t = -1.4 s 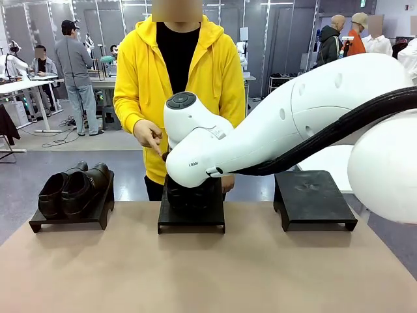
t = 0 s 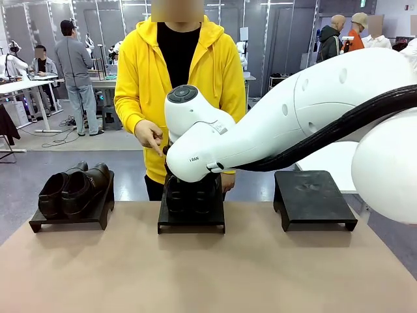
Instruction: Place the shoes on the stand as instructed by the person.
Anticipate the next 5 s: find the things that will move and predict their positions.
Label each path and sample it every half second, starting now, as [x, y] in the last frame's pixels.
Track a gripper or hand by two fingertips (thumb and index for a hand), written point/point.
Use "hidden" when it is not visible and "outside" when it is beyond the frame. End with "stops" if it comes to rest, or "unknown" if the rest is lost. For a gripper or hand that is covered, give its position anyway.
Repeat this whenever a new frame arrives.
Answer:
human hand on the left: [162, 138]/[162, 156] [159, 156]/[158, 168] [157, 174]/[155, 181] [156, 186]/[153, 190] [157, 189]/[153, 193] stops
robot's right gripper: [203, 179]/[177, 178] [204, 178]/[178, 177] [204, 178]/[178, 177] [204, 178]/[178, 177] [209, 172]/[180, 167] [254, 177]/[229, 158] [325, 191]/[315, 159] [384, 197]/[376, 158] outside/[401, 172] outside/[400, 176] outside/[402, 173]

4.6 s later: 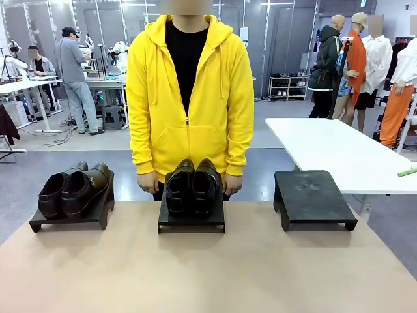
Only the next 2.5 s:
robot's right gripper: outside/[401, 176] outside/[407, 170] outside stops

